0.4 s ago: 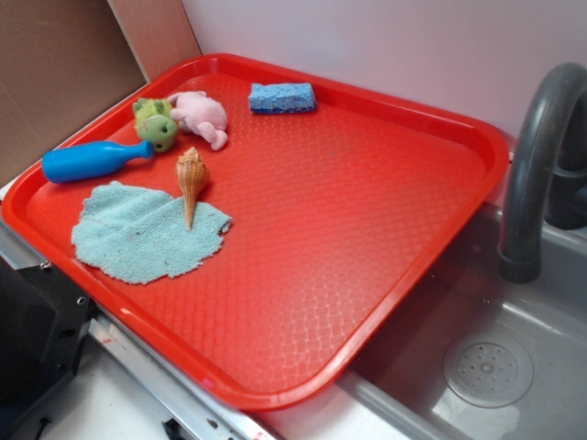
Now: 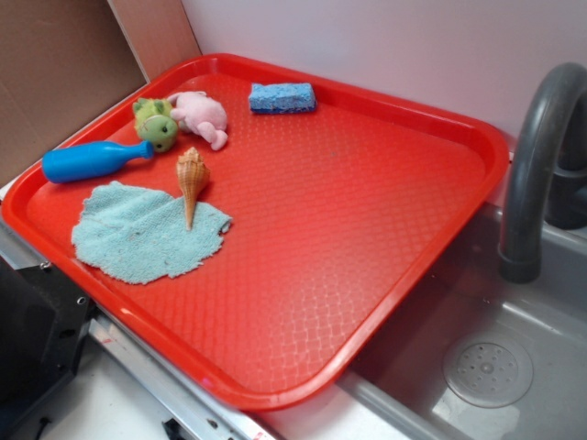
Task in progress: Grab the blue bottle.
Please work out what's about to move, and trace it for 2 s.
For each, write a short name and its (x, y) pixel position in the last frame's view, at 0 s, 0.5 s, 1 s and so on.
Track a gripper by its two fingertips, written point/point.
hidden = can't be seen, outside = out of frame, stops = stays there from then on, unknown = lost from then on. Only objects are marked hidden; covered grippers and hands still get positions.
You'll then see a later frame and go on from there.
robot's right gripper: outside (20, 5)/(36, 30) (73, 47)/(67, 86) (85, 85)/(79, 125) (106, 139)/(93, 180)

